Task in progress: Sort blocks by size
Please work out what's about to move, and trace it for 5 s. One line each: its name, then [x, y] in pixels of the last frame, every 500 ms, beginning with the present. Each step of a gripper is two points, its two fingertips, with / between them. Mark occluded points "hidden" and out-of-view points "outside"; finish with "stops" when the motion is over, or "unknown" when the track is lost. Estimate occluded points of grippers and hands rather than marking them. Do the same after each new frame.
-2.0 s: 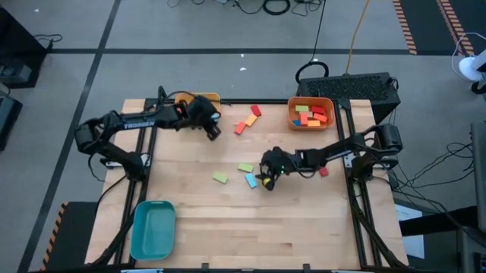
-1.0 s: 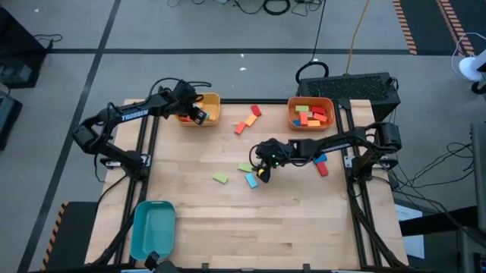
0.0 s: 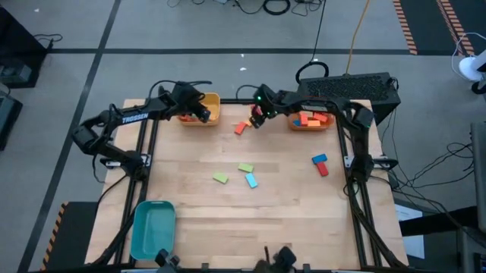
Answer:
long red block: [256, 110] [256, 110] [256, 110] [255, 110] [255, 109] [255, 109] [256, 109] hidden hidden [248, 137] [247, 142]
long orange block: [251, 120] [251, 119] [251, 119] [254, 127] [257, 134] [257, 134] [257, 134] [257, 134] [257, 134] hidden [257, 134]
robot's left gripper: [200, 104]/[206, 108] [216, 101]/[222, 109] [217, 101]/[224, 110] [217, 102]/[224, 111] [217, 102]/[223, 111] [217, 101]/[224, 110] [218, 102]/[224, 111] [220, 105]/[226, 115] [225, 115]/[230, 125] [231, 128]/[235, 137] [232, 138]/[237, 146]
robot's right gripper: [256, 117]/[264, 110] [254, 115]/[261, 110] [256, 112]/[262, 108] [256, 121]/[261, 117] [256, 116]/[262, 111] [257, 116]/[263, 112] [261, 116]/[264, 113] [257, 123]/[260, 119] [263, 129]/[265, 125] [254, 142]/[256, 138] [252, 146]/[254, 141]

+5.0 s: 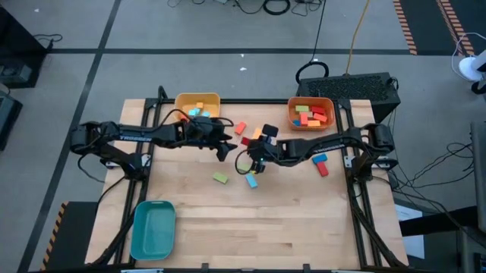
long red block: [247, 142] [248, 141] [247, 141] [245, 142] [244, 144] [244, 144] [241, 142] [235, 137] [212, 157] [184, 183] [169, 204]
robot's left gripper: [232, 138]/[237, 146] [234, 144]/[239, 152] [236, 140]/[242, 148] [238, 138]/[243, 145] [242, 142]/[246, 149] [246, 147]/[247, 148] [246, 146]/[247, 148] [239, 139]/[240, 141] [209, 152]/[210, 154] [183, 185]/[184, 187] [162, 211]/[163, 214]
robot's right gripper: [252, 146]/[254, 141] [252, 145]/[254, 140] [253, 143]/[255, 138] [250, 145]/[252, 140] [247, 147]/[249, 142] [248, 148]/[249, 143] [247, 149]/[250, 142] [252, 149]/[255, 141] [256, 166]/[258, 157] [252, 152]/[256, 144] [245, 168]/[247, 159]

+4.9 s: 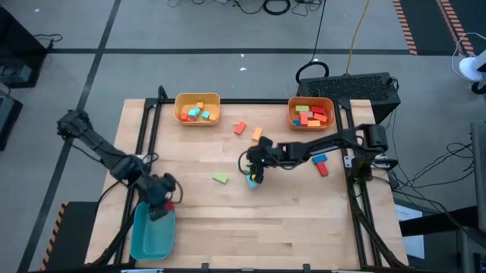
long red block: [169, 204] hidden hidden hidden [154, 226] stops
long green block: [220, 177] [220, 177] [220, 177] [220, 177] [220, 177] [220, 177] [220, 177] [219, 181] [218, 184] [215, 191] [213, 197]
robot's left gripper: [166, 207]/[167, 210] [156, 219]/[156, 222] [156, 223]/[157, 228] [159, 219]/[159, 223] [188, 189]/[189, 194] [203, 182]/[204, 195] [206, 176]/[207, 191] [207, 176]/[207, 190] [208, 177]/[206, 191] [212, 184]/[208, 198] [214, 190]/[211, 201]
robot's right gripper: [247, 165]/[249, 157] [244, 168]/[247, 160] [245, 171]/[247, 162] [247, 169]/[248, 165] [243, 171]/[243, 167] [237, 179]/[238, 173] [223, 185]/[226, 172] [222, 185]/[225, 175] [223, 185]/[224, 181] [218, 196]/[218, 191] [215, 199]/[214, 194]

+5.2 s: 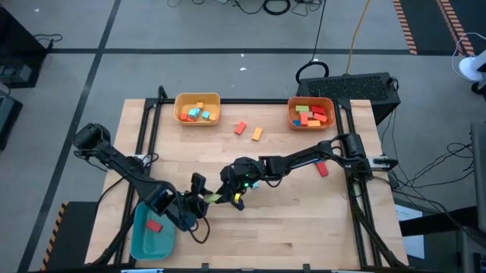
long green block: [213, 198] [211, 199] hidden hidden hidden hidden hidden [163, 218] stops
robot's left gripper: [213, 193]/[211, 201] [213, 195]/[213, 199] [191, 199]/[191, 203] [163, 219]/[163, 223] [154, 219]/[155, 224] [155, 216]/[156, 224] [161, 216]/[161, 225] [185, 191]/[186, 200] [208, 182]/[208, 191] [217, 182]/[216, 191] [221, 174]/[222, 183]
robot's right gripper: [215, 200]/[215, 196] [215, 203]/[214, 198] [222, 193]/[223, 182] [237, 182]/[238, 171] [240, 177]/[241, 166] [240, 171]/[242, 160] [255, 167]/[259, 157] [292, 166]/[300, 158] [313, 172]/[322, 166] [319, 172]/[328, 167] [318, 175]/[322, 172]

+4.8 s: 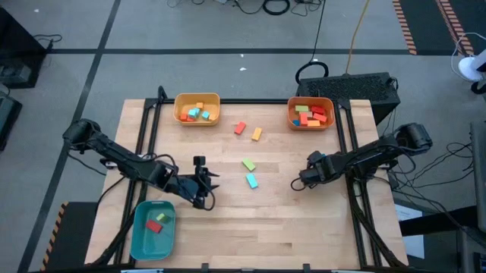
long red block: hidden hidden [273, 180] [262, 183] [245, 187] [237, 191] [237, 193] [237, 194] [236, 189] [228, 182] [213, 183]
robot's left gripper: [220, 177]/[219, 186] [223, 174]/[223, 183] [228, 176]/[227, 185] [235, 179]/[234, 188] [241, 176]/[238, 193] [239, 187]/[235, 199] [239, 189]/[236, 196] [237, 194]/[236, 197] [234, 187]/[233, 190] [226, 179]/[226, 182] [214, 180]/[214, 183]
robot's right gripper: [318, 174]/[326, 169] [310, 178]/[314, 175] [279, 184]/[281, 180] [267, 186]/[268, 181] [245, 191]/[246, 186] [239, 195]/[239, 190] [239, 197]/[239, 192] [239, 198]/[238, 191] [246, 177]/[248, 167] [257, 172]/[259, 162] [271, 165]/[275, 156]

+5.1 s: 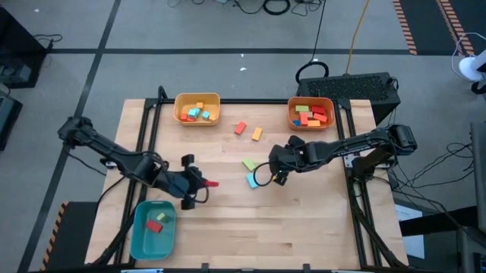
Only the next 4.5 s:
long orange block: [257, 134] [257, 134] hidden [257, 134] [256, 135] [255, 137] [254, 139] [248, 152] [239, 171] [234, 184]
long red block: [210, 184] [185, 198] [169, 208] [169, 216] hidden hidden hidden hidden hidden [167, 219]
robot's left gripper: [209, 181]/[209, 185] [183, 196]/[183, 199] [162, 207]/[163, 210] [164, 214]/[165, 220] [163, 213]/[166, 224] [171, 209]/[173, 221] [189, 186]/[191, 199] [203, 178]/[203, 189] [223, 182]/[221, 192] [234, 181]/[231, 191]
robot's right gripper: [275, 164]/[280, 155] [270, 151]/[275, 143] [260, 144]/[264, 135] [255, 137]/[259, 128] [256, 138]/[261, 124] [255, 142]/[261, 127] [256, 142]/[260, 132] [247, 162]/[248, 152] [237, 184]/[235, 174] [234, 191]/[230, 180]

